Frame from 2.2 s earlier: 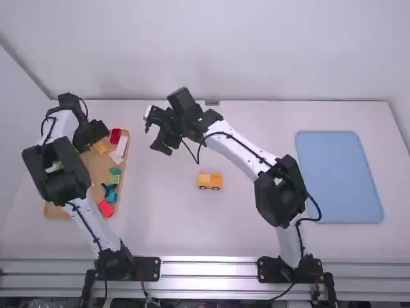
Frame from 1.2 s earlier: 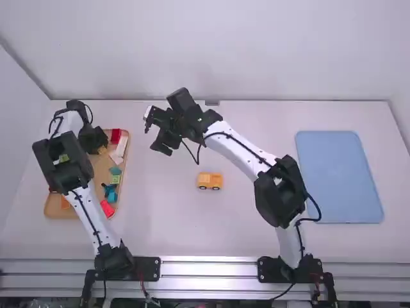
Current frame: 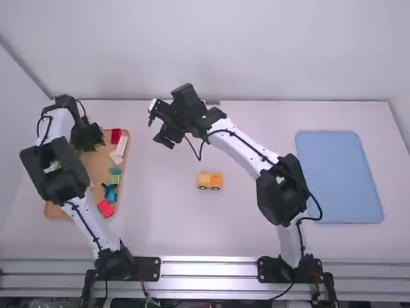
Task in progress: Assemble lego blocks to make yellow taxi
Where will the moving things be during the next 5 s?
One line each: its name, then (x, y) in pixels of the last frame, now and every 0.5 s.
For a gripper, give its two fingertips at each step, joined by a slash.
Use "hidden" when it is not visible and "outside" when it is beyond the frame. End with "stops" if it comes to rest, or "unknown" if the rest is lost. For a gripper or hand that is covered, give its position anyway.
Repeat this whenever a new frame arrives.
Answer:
small yellow square block: (97, 143) (140, 139) (174, 140) (186, 145) (189, 148) (193, 149) (199, 148) (202, 146) (202, 145) (216, 146) (234, 162)
robot's left gripper: (99, 149)/(104, 146) (142, 126)/(148, 128) (176, 139)/(179, 145) (191, 146)/(193, 153) (191, 147)/(193, 154) (192, 149)/(193, 156) (203, 150)/(204, 158) (205, 145)/(206, 153) (205, 146)/(206, 153) (203, 139)/(208, 162) (198, 141)/(208, 163)
robot's right gripper: (155, 138)/(165, 114) (175, 133)/(180, 113) (207, 163)/(197, 136) (215, 148)/(209, 118) (192, 139)/(196, 114) (207, 152)/(211, 124) (203, 156)/(200, 134) (202, 155)/(199, 139) (198, 150)/(197, 141) (204, 140)/(206, 134) (232, 162)/(237, 157)

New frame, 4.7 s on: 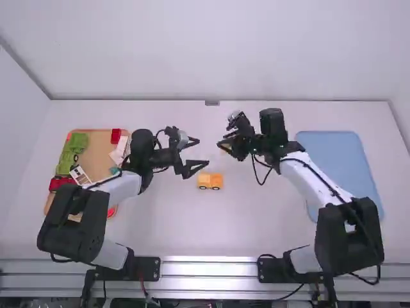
small yellow square block: (225, 147) (240, 172) (242, 178) (240, 178) (239, 179) (240, 179) (240, 179) (239, 179) (239, 179) (238, 176) (231, 160)
robot's left gripper: (200, 141)/(208, 162) (198, 141)/(207, 163) (196, 141)/(206, 162) (195, 143)/(206, 163) (189, 139)/(203, 158) (197, 152)/(203, 177) (206, 159)/(206, 186) (207, 161)/(206, 187) (207, 162)/(206, 187) (206, 166)/(205, 192) (207, 169)/(206, 194)
robot's right gripper: (217, 143)/(222, 138) (238, 173)/(242, 167) (235, 185)/(236, 178) (233, 182)/(234, 172) (228, 183)/(232, 161) (230, 173)/(237, 152) (235, 187)/(240, 165) (235, 189)/(239, 168) (236, 181)/(237, 176) (237, 179)/(237, 174) (230, 163)/(230, 156)

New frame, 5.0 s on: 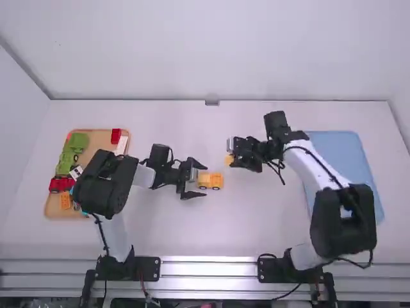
small yellow square block: (231, 160) (226, 174) (220, 177) (214, 180) stops
robot's left gripper: (207, 169)/(206, 194) (208, 166)/(207, 190) (212, 173)/(212, 192) (212, 177)/(212, 189) (213, 176)/(212, 190) (213, 177)/(212, 190) (213, 177)/(212, 190) (212, 176)/(211, 189) (211, 176)/(211, 189) (213, 174)/(212, 191) (205, 166)/(207, 189)
robot's right gripper: (230, 163)/(230, 156) (224, 177)/(225, 171) (220, 179)/(221, 173) (215, 183)/(216, 177) (216, 182)/(216, 176) (215, 184)/(216, 172) (219, 180)/(220, 171) (216, 178)/(216, 178) (216, 179)/(216, 179) (222, 167)/(226, 154) (218, 171)/(225, 146)

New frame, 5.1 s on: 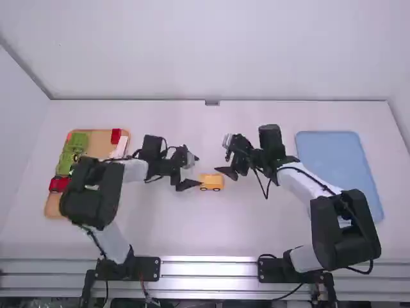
robot's left gripper: (199, 161)/(202, 184) (148, 138)/(162, 156) (95, 145)/(120, 138) (53, 183)/(78, 158) (22, 205)/(43, 177) (41, 207)/(65, 192) (54, 203)/(69, 198) (56, 202)/(72, 198) (60, 204)/(72, 201) (64, 206)/(75, 204) (66, 207)/(74, 204)
robot's right gripper: (215, 168)/(223, 144) (194, 157)/(202, 130) (160, 150)/(164, 124) (150, 151)/(150, 123) (145, 155)/(143, 126) (146, 149)/(147, 120) (149, 142)/(152, 114) (152, 138)/(157, 110) (154, 136)/(159, 109) stops

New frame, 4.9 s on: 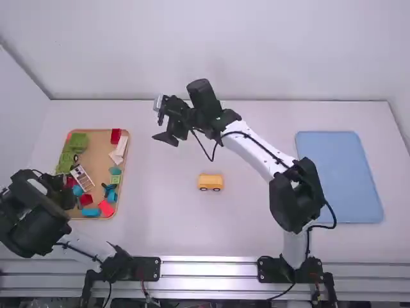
orange-yellow rectangular block: hidden (64, 167) (111, 150) (159, 133) (181, 126) (186, 124) (198, 129) (210, 134) (217, 143) (197, 160) (183, 174)
robot's left gripper: (65, 206)/(73, 204) (64, 175)/(72, 174) (144, 136)/(150, 142) (164, 127)/(168, 134) (189, 127)/(190, 134) (189, 125)/(190, 133) (187, 117)/(192, 143) (183, 133)/(193, 149) (162, 130)/(181, 137) (105, 130)/(136, 125) (79, 155)/(108, 138)
robot's right gripper: (154, 136)/(159, 109) (161, 129)/(169, 103) (174, 132)/(177, 107) (194, 140)/(193, 115) (184, 134)/(181, 109) (185, 129)/(184, 117) (183, 127)/(182, 120) (202, 123)/(206, 117) (210, 138)/(214, 133) (188, 160)/(191, 154) (175, 174)/(176, 168)

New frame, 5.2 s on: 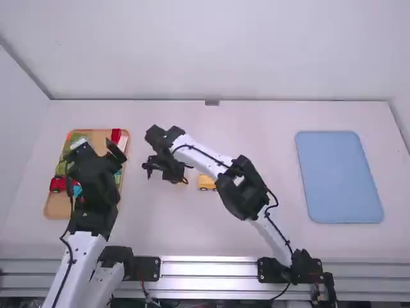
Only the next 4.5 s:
robot's left gripper: (80, 157)/(108, 140) (81, 159)/(108, 142) (85, 156)/(112, 141) (98, 141)/(127, 131) (143, 130)/(166, 141) (181, 158)/(184, 181) (183, 160)/(184, 184) (172, 161)/(175, 184) (178, 171)/(179, 180) (178, 174)/(179, 180)
robot's right gripper: (174, 180)/(175, 174) (173, 178)/(174, 172) (170, 183)/(175, 160) (177, 158)/(188, 136) (192, 148)/(209, 128) (210, 164)/(222, 144) (221, 171)/(230, 150) (219, 173)/(226, 151) (216, 173)/(223, 150) (218, 175)/(225, 152)

